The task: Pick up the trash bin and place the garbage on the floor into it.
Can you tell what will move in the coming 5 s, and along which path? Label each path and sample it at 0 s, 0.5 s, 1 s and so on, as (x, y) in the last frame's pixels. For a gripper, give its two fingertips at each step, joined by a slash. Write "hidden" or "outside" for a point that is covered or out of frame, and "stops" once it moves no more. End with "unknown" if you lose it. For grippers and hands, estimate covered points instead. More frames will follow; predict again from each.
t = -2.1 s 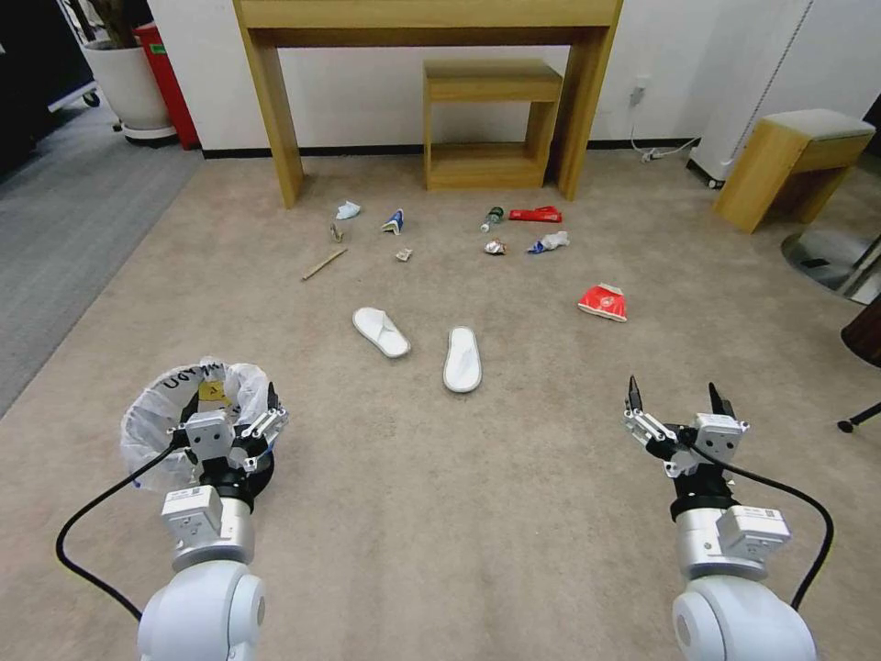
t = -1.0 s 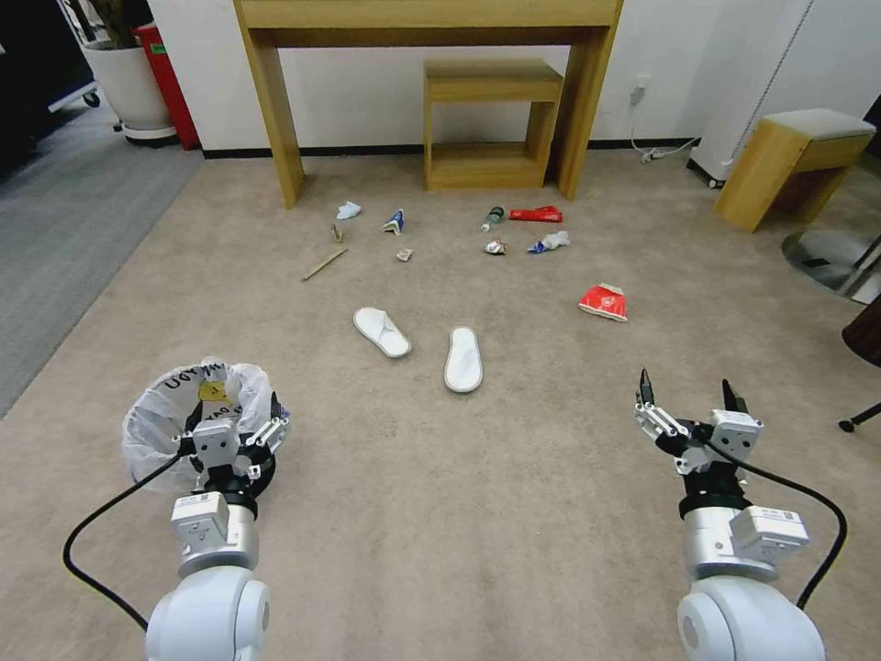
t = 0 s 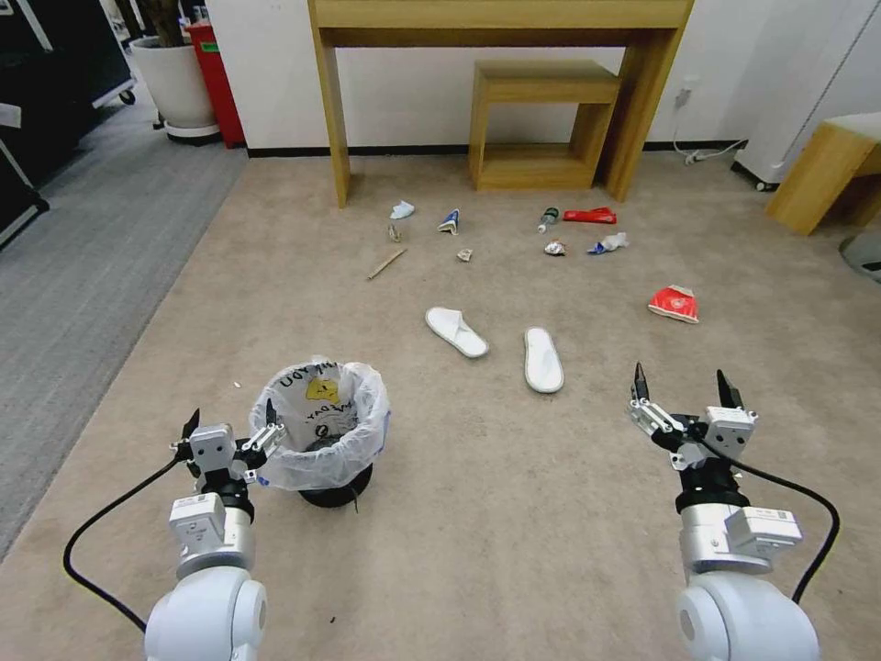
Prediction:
trash bin with white liner: (321, 432) (314, 434) (308, 465) (303, 496) (292, 527) (292, 527) (292, 527) (291, 528) (288, 530) (284, 531) (292, 526)
white slipper: (457, 332) (452, 332) (453, 348) (454, 365) (456, 380) stops
white slipper: (542, 361) (537, 361) (542, 379) (548, 398) (553, 415) stops
robot's left gripper: (201, 417)/(274, 404) (197, 420)/(270, 407) (200, 421)/(273, 408) (200, 421)/(273, 408) (196, 426)/(269, 413) (200, 471)/(266, 456) (194, 519)/(258, 507) (181, 528)/(242, 517) (189, 536)/(240, 528) (210, 534)/(229, 531) (227, 528)/(230, 528)

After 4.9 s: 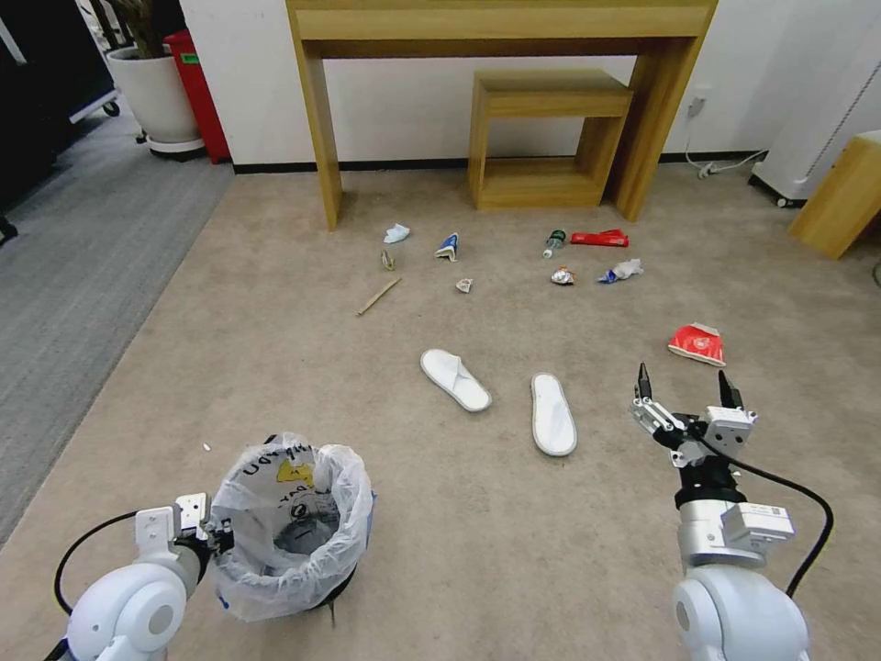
trash bin with white liner: (292, 529) (295, 514) (301, 494) (297, 486) (278, 481) (276, 481) (283, 483) (284, 483) (280, 481) stops
white slipper: (456, 380) (456, 380) (456, 380) (456, 380) (456, 380) (456, 380) (455, 382) (453, 390) (455, 402) (455, 413) (455, 427)
white slipper: (553, 415) (553, 415) (553, 415) (553, 415) (553, 415) (553, 415) (553, 417) (554, 428) (558, 440) (561, 454) (564, 470)
robot's left gripper: (225, 531)/(229, 530) (232, 501)/(232, 500) (236, 481)/(236, 481) (238, 470)/(239, 470) (213, 472)/(213, 471) (211, 472)/(212, 472) (218, 474)/(218, 474) (218, 475)/(218, 475) (215, 470)/(215, 470) stops
robot's right gripper: (723, 374)/(644, 366) (730, 374)/(649, 365) (733, 376)/(652, 367) (735, 376)/(654, 368) (740, 381)/(659, 369) (749, 379)/(666, 366) (752, 376)/(668, 366) (750, 374)/(665, 364) (746, 374)/(662, 365) stops

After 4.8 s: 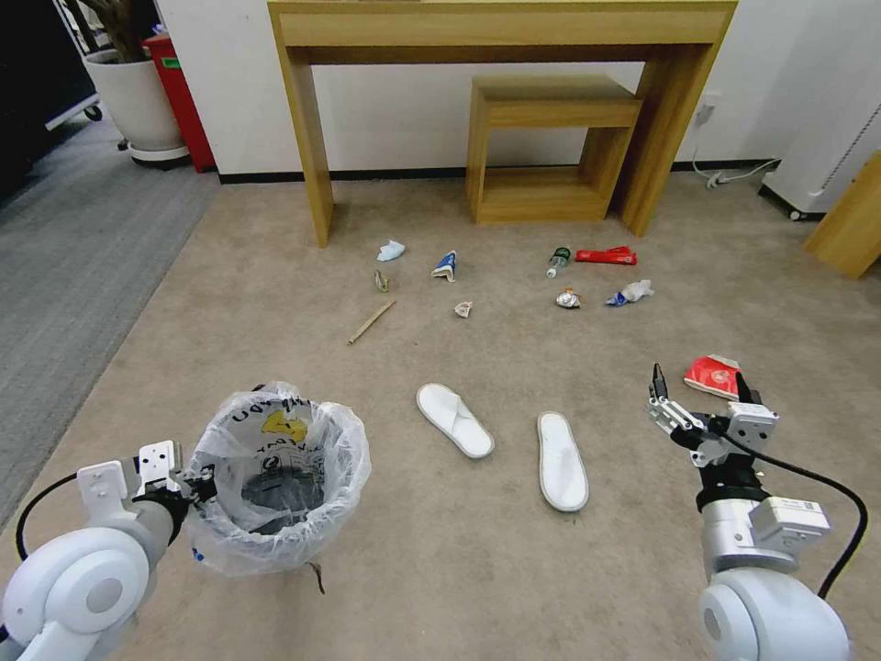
white slipper: (454, 420) (455, 439) (457, 459) (458, 472) (457, 475) (457, 475) (458, 493) stops
white slipper: (562, 461) (567, 483) (573, 509) (577, 525) (577, 527) (577, 527) (582, 548) stops
robot's left gripper: (212, 470)/(212, 470) (212, 470)/(212, 470) (212, 472)/(213, 472) (213, 473)/(213, 473) (214, 476)/(214, 475) (213, 477)/(214, 477) (212, 477)/(213, 477) (215, 477)/(215, 477) (215, 480)/(216, 480) (208, 486)/(209, 486) (208, 488)/(208, 488)
robot's right gripper: (740, 376)/(658, 366) (740, 377)/(658, 367) (739, 376)/(657, 367) (736, 375)/(655, 365) (723, 372)/(646, 361) (721, 365)/(652, 358) (721, 367)/(645, 359) (671, 399)/(607, 390) (618, 435)/(565, 431) (537, 455)/(492, 461) (483, 454)/(442, 466)

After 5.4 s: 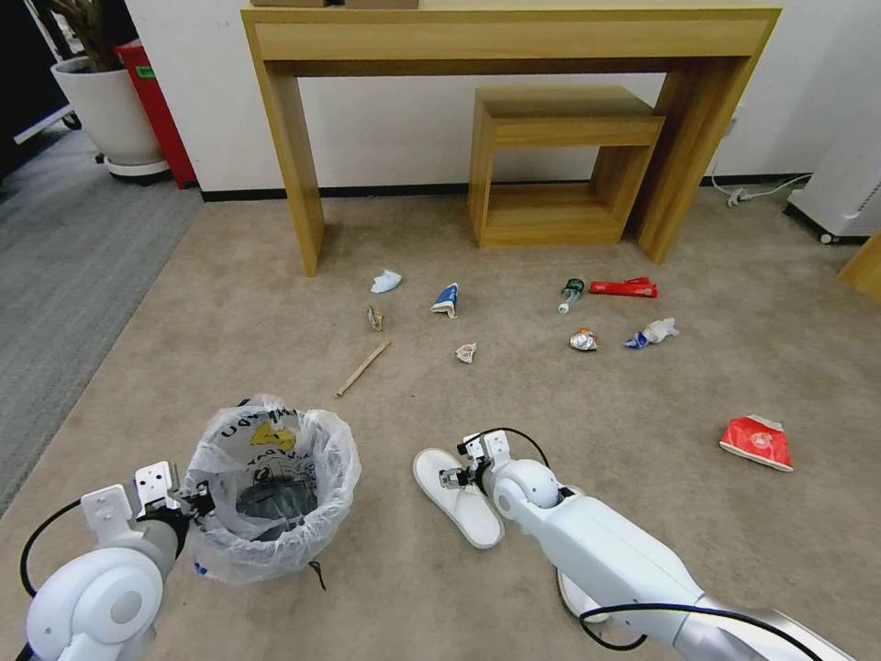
trash bin with white liner: (271, 490) (271, 489) (271, 487) (269, 487) (275, 485) (287, 480) (294, 477) (296, 475) (293, 471) stops
white slipper: (458, 497) (458, 497) (457, 497) (459, 491) (470, 434) (443, 348) (327, 323) (227, 372) (219, 406) (238, 436) (255, 450)
robot's left gripper: (206, 486)/(206, 486) (208, 484)/(208, 484) (209, 482)/(209, 482) (206, 482)/(206, 482) (205, 483)/(206, 483) (223, 475)/(223, 475) (230, 469)/(230, 469) stops
robot's right gripper: (481, 457)/(440, 471) (476, 468)/(437, 483) (459, 474)/(438, 484) (452, 474)/(451, 474) (491, 414)/(491, 414) (454, 307)/(454, 307) (326, 316)/(325, 317) (207, 364)/(207, 364) (223, 401)/(223, 401) (233, 402)/(218, 430) (256, 370)/(225, 429)

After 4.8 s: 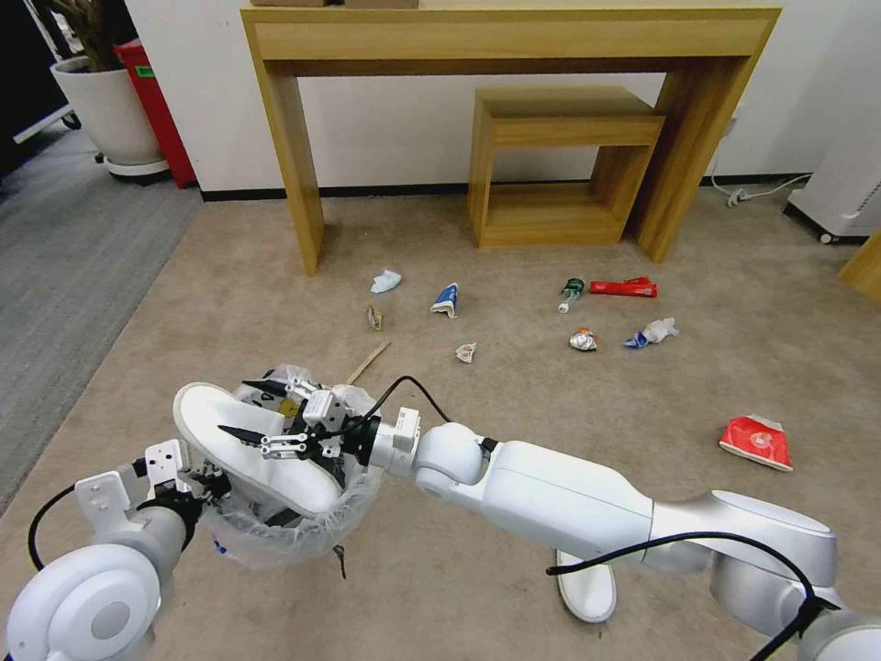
white slipper: (584, 554) (584, 554) (584, 554) (584, 554) (584, 554) (584, 554) (584, 554) (584, 554) (585, 554) (561, 511) (502, 406)
robot's right gripper: (250, 382)/(225, 431) (274, 350)/(240, 403) (503, 321)/(455, 336) (620, 417)/(564, 418) (677, 505)/(615, 507) (664, 556)/(607, 554) (637, 560)/(584, 560) (622, 560)/(579, 560) (598, 562)/(577, 563) (582, 551)/(582, 551) (539, 421)/(539, 421)

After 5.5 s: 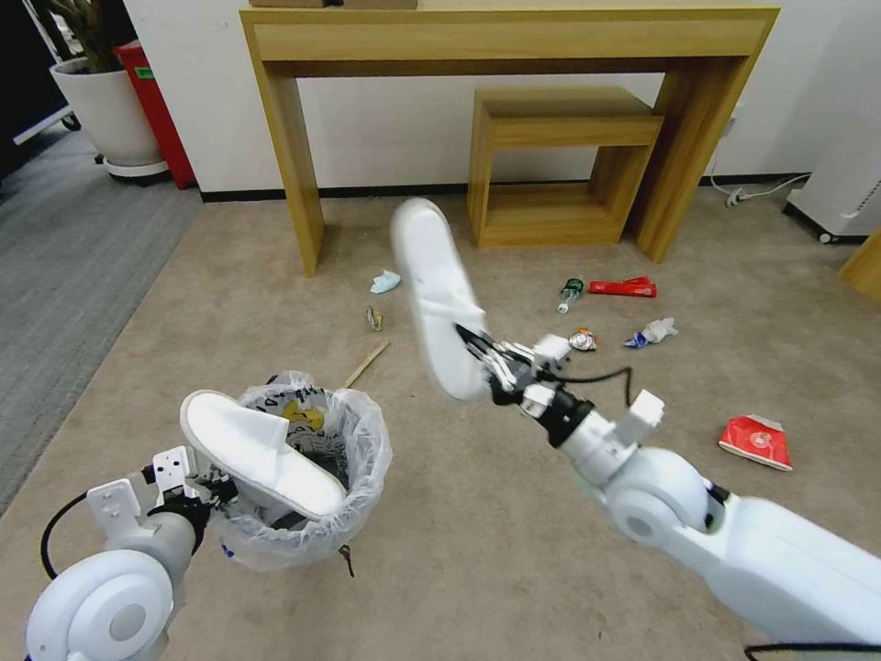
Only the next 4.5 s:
trash bin with white liner: (299, 472) (300, 471) (299, 468) (300, 468) (303, 470) (303, 470) (301, 471) (294, 475) (287, 479) (281, 482)
white slipper: (262, 453) (262, 452) (257, 450) (259, 452) (260, 453) (259, 464) (255, 461) (260, 468) (265, 475) (268, 481)
white slipper: (443, 300) (326, 325) (262, 391) (253, 419) (231, 430) (248, 442) (255, 453) (265, 465) (275, 477) (284, 486)
robot's left gripper: (233, 466)/(233, 466) (232, 465)/(233, 465) (230, 464)/(230, 463) (232, 465)/(232, 464) (234, 465)/(234, 465) (236, 465)/(237, 465) (237, 465)/(237, 465) (229, 468)/(230, 468) (220, 474)/(220, 474) (209, 482)/(209, 482)
robot's right gripper: (455, 324)/(455, 325) (348, 361)/(347, 361) (295, 416)/(295, 416) (288, 435)/(288, 435) (266, 447)/(265, 447) (259, 454)/(259, 454) (277, 437)/(268, 456) (282, 413)/(254, 472) (326, 344)/(283, 402) (497, 222)/(440, 240)

